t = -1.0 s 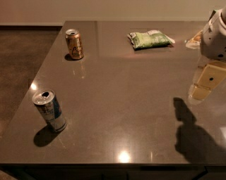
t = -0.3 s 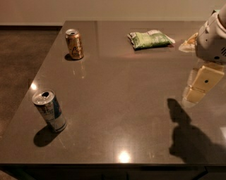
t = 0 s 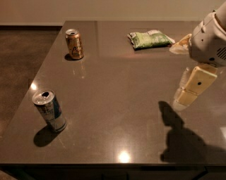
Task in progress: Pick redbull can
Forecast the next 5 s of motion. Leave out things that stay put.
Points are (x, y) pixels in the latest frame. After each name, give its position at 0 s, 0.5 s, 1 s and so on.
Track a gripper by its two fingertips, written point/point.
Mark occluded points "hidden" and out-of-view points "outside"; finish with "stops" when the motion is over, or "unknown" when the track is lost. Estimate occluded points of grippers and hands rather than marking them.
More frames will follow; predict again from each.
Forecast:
blue and silver Red Bull can: (50, 110) (50, 110) (50, 110) (50, 110) (50, 110) (50, 110) (50, 110) (50, 110) (50, 110) (52, 108) (60, 101)
robot gripper: (178, 107)/(171, 50) (151, 116)/(144, 55) (118, 124)/(113, 62) (87, 131)/(85, 67) (61, 137)/(60, 70) (56, 134)/(56, 73) (52, 136)/(53, 75) (47, 137)/(49, 78) (43, 134)/(44, 82) (44, 116)/(43, 88) (52, 103)/(53, 82)

